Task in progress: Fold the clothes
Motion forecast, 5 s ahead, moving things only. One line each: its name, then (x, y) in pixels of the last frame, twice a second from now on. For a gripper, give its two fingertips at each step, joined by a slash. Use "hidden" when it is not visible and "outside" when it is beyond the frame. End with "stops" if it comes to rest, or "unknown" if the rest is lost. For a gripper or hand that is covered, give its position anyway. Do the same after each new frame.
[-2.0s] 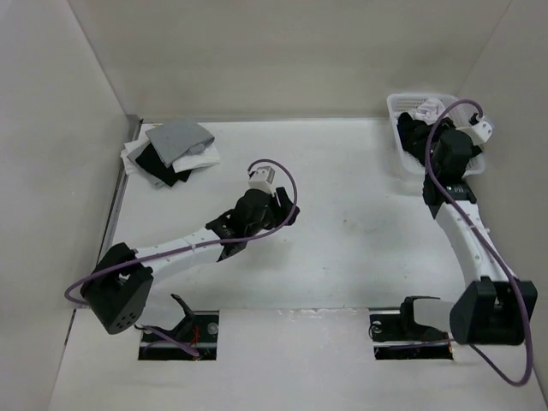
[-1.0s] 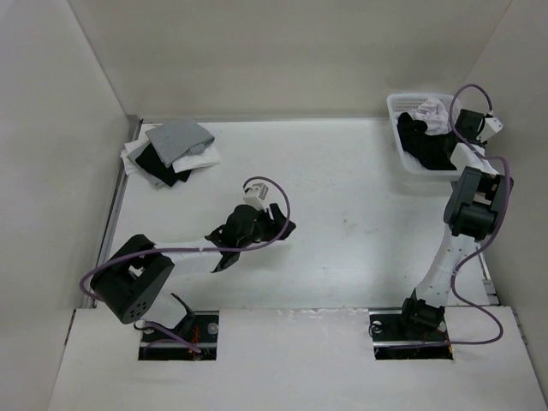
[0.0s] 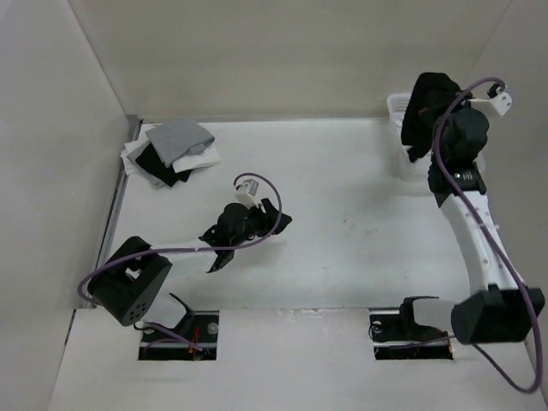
black tank top: (426, 111) (331, 191) (293, 206) (296, 189) (296, 189) (295, 193) (291, 212) (286, 231) (290, 222) stops
robot's left gripper: (279, 217)/(290, 217) (238, 201)/(248, 197) (212, 220)/(221, 213) (251, 225)/(265, 225) (255, 217)/(266, 216) (255, 204)/(258, 203) (197, 140)/(199, 139) (196, 123)/(198, 123) (230, 125)/(241, 119) (236, 228)/(239, 227) (228, 280)/(238, 275)
robot's right gripper: (433, 89)/(433, 89) (369, 128)/(369, 128) (309, 167)/(311, 168) (300, 203)/(300, 203) (279, 250)/(289, 252) (279, 242)/(279, 242) (362, 175)/(362, 175) (357, 150)/(357, 150) (334, 115)/(339, 117) (318, 196)/(318, 196) (321, 237)/(321, 237)

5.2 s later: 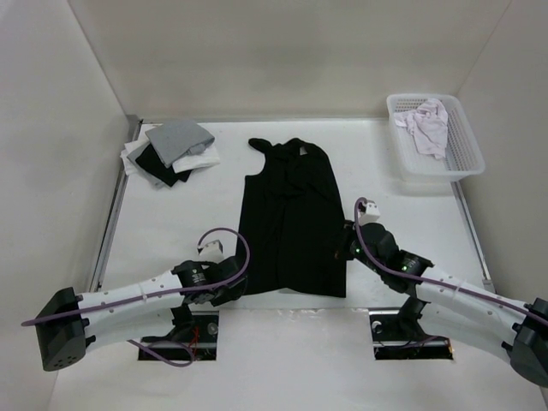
black tank top: (291, 220) (291, 220) (291, 220) (291, 219) (291, 218) (290, 215) (285, 202) (281, 189) (286, 182) (290, 149) (289, 126)
robot's left gripper: (229, 296)/(237, 293) (232, 292)/(239, 288) (235, 290)/(238, 288) (236, 271)/(238, 270) (227, 263)/(229, 262) (229, 262)/(231, 261) (217, 225)/(219, 224) (86, 112)/(87, 110) (191, 103)/(194, 102) (184, 50)/(187, 48) (201, 151)/(203, 149)
robot's right gripper: (323, 240)/(324, 240) (323, 247)/(324, 247) (322, 247)/(324, 247) (334, 272)/(341, 274) (339, 291)/(347, 293) (343, 291)/(346, 293) (342, 244)/(342, 244) (482, 112)/(482, 112) (383, 83)/(383, 83) (366, 34)/(366, 34) (358, 174)/(358, 174)

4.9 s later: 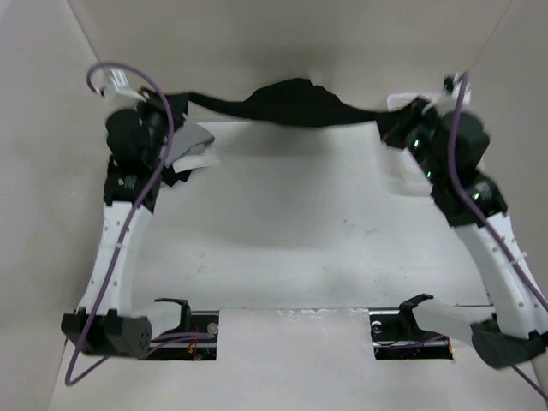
black tank top: (289, 105) (286, 207) (283, 230) (293, 203) (297, 192) (297, 192) (297, 192) (297, 192) (291, 201) (277, 221) (282, 218)
robot's left gripper: (185, 94)/(187, 92) (206, 227)/(208, 225) (211, 219)/(213, 217) (241, 124)/(246, 119) (227, 197)/(233, 191) (221, 216)/(227, 210) (226, 209)/(228, 207) (227, 207)/(229, 205) (223, 197)/(225, 195) (168, 178)/(170, 177) (211, 184)/(213, 182)
robot's right gripper: (375, 111)/(375, 111) (343, 275)/(343, 275) (342, 260)/(342, 260) (359, 157)/(360, 157) (346, 200)/(346, 200) (347, 225)/(352, 229) (351, 233)/(357, 238) (349, 234)/(351, 235) (345, 221)/(345, 221) (363, 215)/(363, 215) (347, 188)/(347, 188)

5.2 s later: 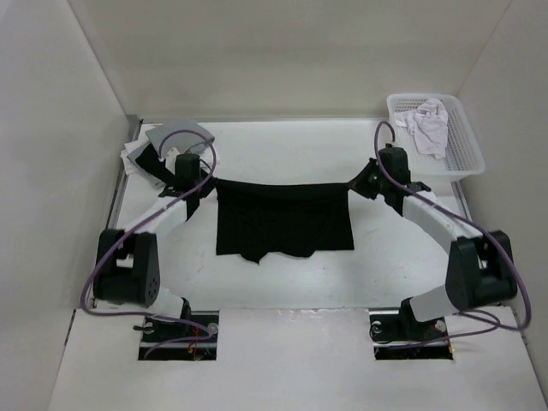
black tank top: (284, 218) (284, 215) (285, 226) (286, 234) (291, 233) (298, 231) (304, 230) (301, 231) stops
robot's left gripper: (213, 180)/(215, 178) (212, 186)/(214, 185) (211, 223)/(212, 222) (210, 242)/(215, 236) (217, 233)/(221, 228) (239, 232)/(244, 228) (239, 224)/(243, 221) (233, 226)/(237, 222) (282, 237)/(288, 236) (270, 249)/(276, 248) (240, 222)/(249, 218)
robot's right gripper: (347, 184)/(347, 184) (354, 198)/(354, 198) (359, 230)/(359, 230) (359, 231)/(365, 238) (348, 227)/(348, 227) (361, 203)/(361, 203) (301, 208)/(301, 208) (276, 218)/(279, 218) (308, 242)/(308, 242) (308, 250)/(308, 250) (330, 196)/(334, 197)

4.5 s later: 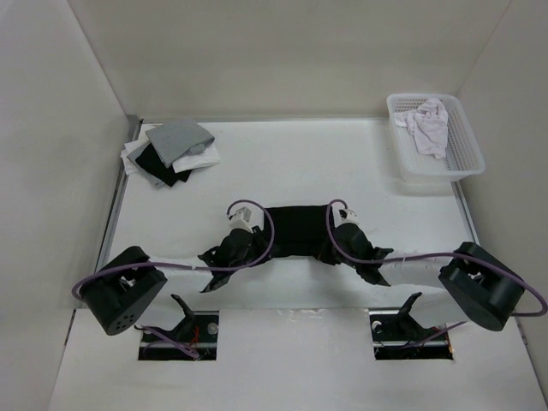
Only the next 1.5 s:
robot's left gripper: (274, 248)/(280, 247) (252, 226)/(260, 223) (213, 224)/(225, 217) (222, 227)/(234, 222)
robot's right gripper: (308, 250)/(308, 250) (316, 212)/(321, 213) (372, 191)/(374, 193) (370, 194)/(377, 200)

